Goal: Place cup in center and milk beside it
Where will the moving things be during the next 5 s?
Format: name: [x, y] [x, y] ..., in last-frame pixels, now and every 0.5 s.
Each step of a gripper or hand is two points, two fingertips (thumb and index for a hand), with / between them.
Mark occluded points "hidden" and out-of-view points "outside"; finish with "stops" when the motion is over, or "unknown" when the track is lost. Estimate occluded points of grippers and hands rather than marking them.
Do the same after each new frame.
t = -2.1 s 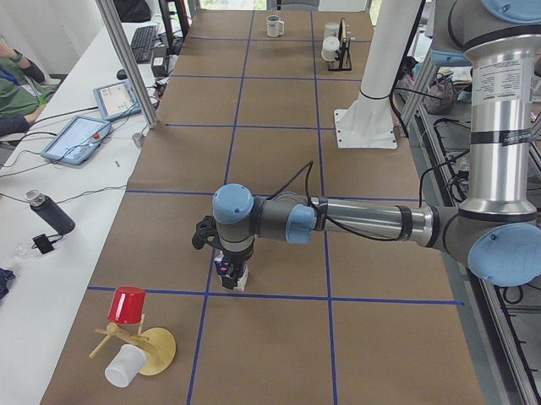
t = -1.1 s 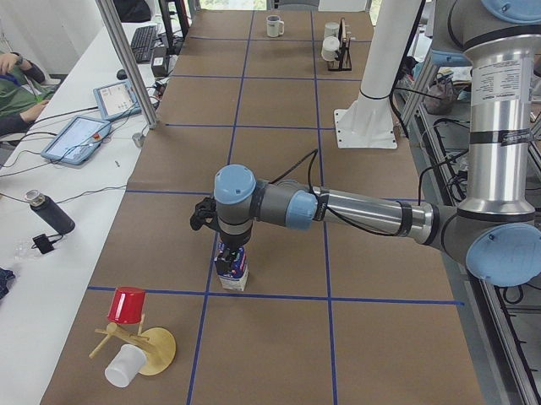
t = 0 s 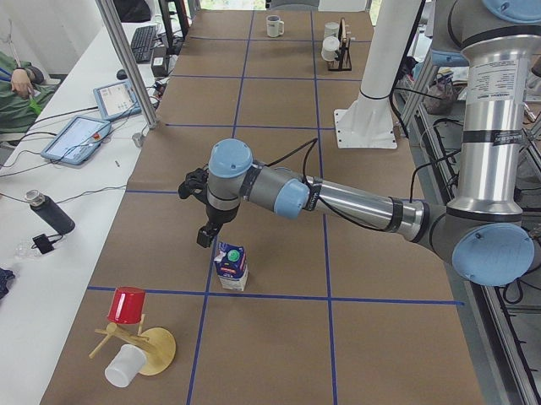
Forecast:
white mug: [275, 26] [275, 26] [275, 26] [275, 26] [275, 25] [268, 23] [260, 33] [259, 57] [258, 82] [260, 101] [266, 114]
right gripper: outside [272, 19]/[272, 14] [273, 21]/[273, 17] [275, 25]/[275, 21] [276, 25]/[276, 22] [269, 23]/[269, 20] [261, 33]/[261, 30] [260, 57]/[260, 53] [259, 81]/[259, 77] [261, 100]/[261, 95] [267, 113]/[267, 108]
hand on the left: [30, 90]/[25, 98] [30, 90]/[25, 98] [29, 89]/[24, 96] [27, 86]/[22, 93] [27, 85]/[21, 92] [26, 86]/[21, 92] [27, 87]/[21, 94] [27, 89]/[22, 97] [28, 91]/[23, 99] [30, 90]/[26, 97] [31, 84]/[33, 91]

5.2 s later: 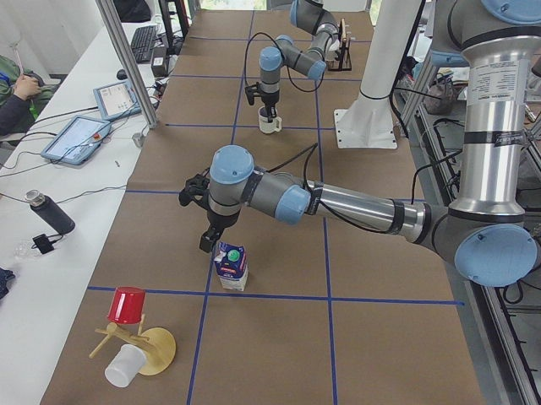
left gripper: [206, 251]/[219, 236] [206, 250]/[218, 235] [205, 249]/[218, 234] [204, 248]/[217, 233] [204, 246]/[217, 231] [204, 245]/[216, 230] [205, 247]/[217, 232] [208, 254]/[220, 238] [214, 266]/[225, 250] [221, 272]/[230, 258] [228, 272]/[233, 261]
right gripper: [270, 120]/[270, 115] [268, 116]/[268, 110] [267, 112]/[267, 106] [261, 91]/[261, 85] [250, 54]/[250, 48] [240, 18]/[240, 13] outside outside outside outside outside
hand on the left: [32, 82]/[36, 88] [29, 86]/[33, 93] [27, 91]/[30, 98] [25, 93]/[28, 101] [25, 93]/[28, 101] [25, 94]/[28, 101] [25, 94]/[28, 101] [24, 94]/[26, 101] [21, 93]/[22, 101] stops
hand on the right: [25, 76]/[37, 80] [33, 81]/[43, 85] [40, 87]/[48, 90] [43, 90]/[51, 92] [43, 90]/[51, 93] [43, 91]/[51, 94] [43, 91]/[51, 94] [42, 91]/[50, 94] [39, 91]/[47, 94] stops

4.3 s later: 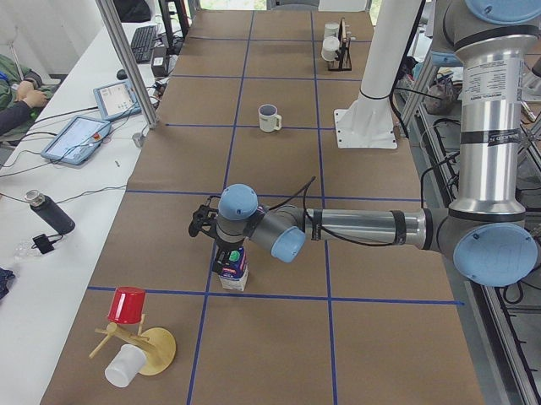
blue and white milk carton: [232, 267] [232, 267] [231, 265] [230, 260] [227, 240] [230, 209] [246, 171] [263, 133] [266, 124] stops
left gripper: [218, 273]/[228, 256] [225, 272]/[232, 260] [228, 269]/[233, 260] [226, 263]/[229, 255] [223, 240]/[227, 233] [227, 207]/[230, 200] [244, 166]/[246, 160] [262, 125]/[263, 120] [266, 116]/[266, 111] stops

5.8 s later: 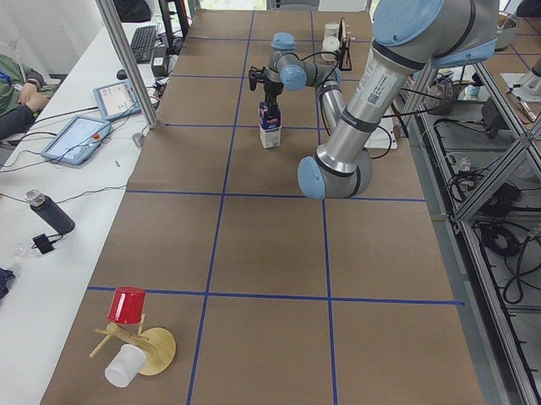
left gripper: [270, 118]/[270, 111] [262, 119]/[263, 111] [253, 119]/[256, 112] [237, 148]/[242, 142] [214, 203]/[221, 200] [192, 257]/[202, 257] [211, 286]/[221, 286] [227, 291]/[235, 286] [239, 292]/[245, 284] stops

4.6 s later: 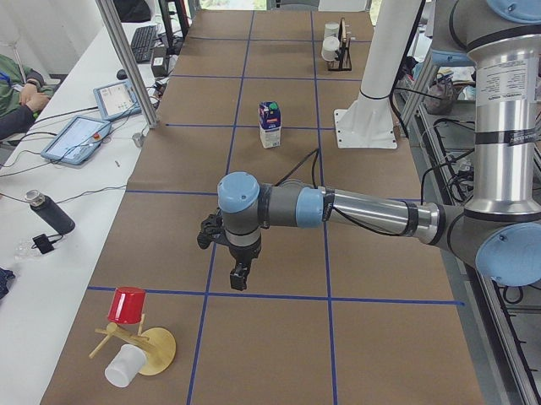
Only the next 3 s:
hand on the left: [21, 96]/[22, 105] [22, 97]/[22, 105] [24, 96]/[23, 104] [28, 94]/[25, 101] [26, 79]/[21, 84] [13, 46]/[8, 46] [7, 29]/[2, 27]
hand on the right: [39, 94]/[48, 97] [39, 94]/[48, 97] [38, 96]/[47, 99] [34, 102]/[43, 105] stops

